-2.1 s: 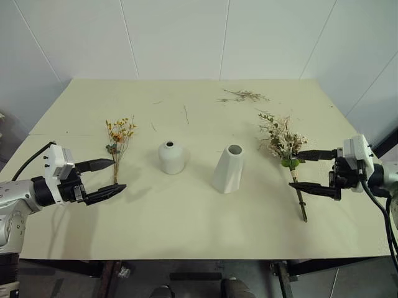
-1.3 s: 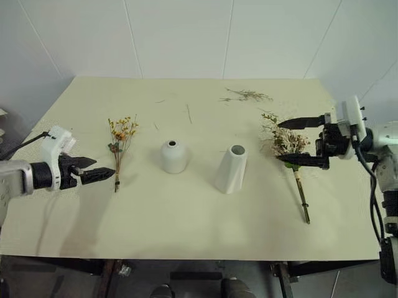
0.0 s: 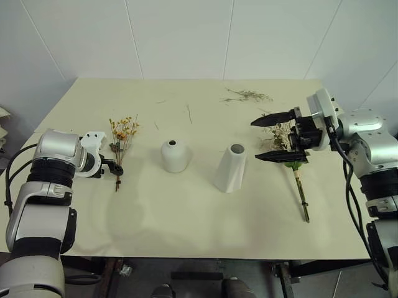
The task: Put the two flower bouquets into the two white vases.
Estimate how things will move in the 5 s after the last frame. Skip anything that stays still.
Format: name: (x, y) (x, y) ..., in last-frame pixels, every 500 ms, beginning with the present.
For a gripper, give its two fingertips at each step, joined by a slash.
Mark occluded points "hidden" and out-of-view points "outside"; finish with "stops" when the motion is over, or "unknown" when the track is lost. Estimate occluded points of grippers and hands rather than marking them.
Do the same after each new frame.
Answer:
yellow flower bouquet: (123, 145) (113, 119) (100, 87) (86, 55) (130, 31) (150, 54) (157, 62) (159, 69) (163, 74) stops
left gripper: (119, 168)/(123, 173) (116, 151)/(119, 155) (111, 129)/(113, 132) (105, 107)/(108, 109) (153, 92)/(155, 94) (166, 111)/(168, 113) (172, 117)/(174, 119) (173, 122)/(176, 124) (176, 126)/(178, 128) stops
right gripper: (250, 124)/(254, 156) (262, 126)/(266, 158) (268, 125)/(271, 158) (273, 124)/(276, 158) (275, 124)/(278, 158) (275, 130)/(278, 164) (276, 131)/(279, 166) (275, 133)/(277, 168) (274, 135)/(275, 169) stops

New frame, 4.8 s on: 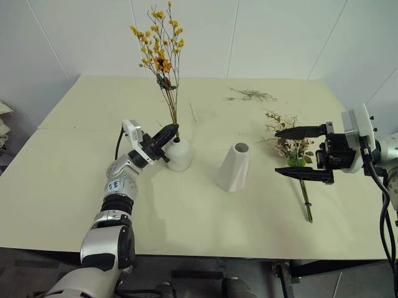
yellow flower bouquet: (164, 73) (160, 77) (158, 87) (164, 107) (154, 107) (145, 107) (144, 107) (144, 108) (140, 107) stops
pink and cream flower bouquet: (294, 155) (294, 155) (294, 155) (294, 155) (291, 154) (288, 154) (287, 153) (289, 136) (291, 63) (296, 29) (287, 40)
left gripper: (177, 124)/(179, 126) (175, 125)/(177, 128) (172, 133)/(175, 135) (173, 133)/(182, 141) (166, 135)/(169, 153) (159, 136)/(157, 166) (152, 139)/(150, 172) (146, 140)/(146, 173) (145, 135)/(146, 166) (146, 137)/(148, 164) (148, 136)/(151, 163)
right gripper: (274, 135)/(274, 169) (274, 135)/(273, 169) (272, 136)/(272, 169) (272, 137)/(271, 170) (288, 155)/(286, 175) (305, 174)/(302, 181) (298, 179)/(295, 183) (290, 168)/(287, 170) (274, 112)/(272, 115) (259, 76)/(256, 78) (248, 88)/(245, 91)

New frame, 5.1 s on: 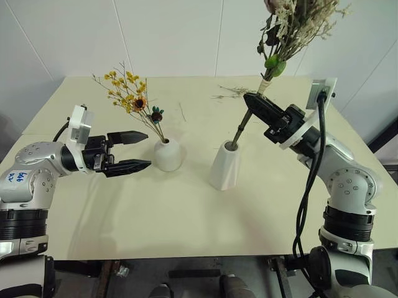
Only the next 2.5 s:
pink and cream flower bouquet: (285, 44) (266, 61) (260, 73) (256, 98) (258, 106) (259, 115)
left gripper: (149, 136)/(152, 163) (150, 135)/(154, 161) (150, 134)/(155, 160) (144, 137)/(148, 164) (132, 143)/(136, 170) (121, 149)/(124, 177)
right gripper: (246, 93)/(243, 96) (229, 112)/(226, 116) (233, 117)/(227, 123) (253, 125)/(243, 138) (279, 136)/(274, 157) (306, 147)/(305, 176)

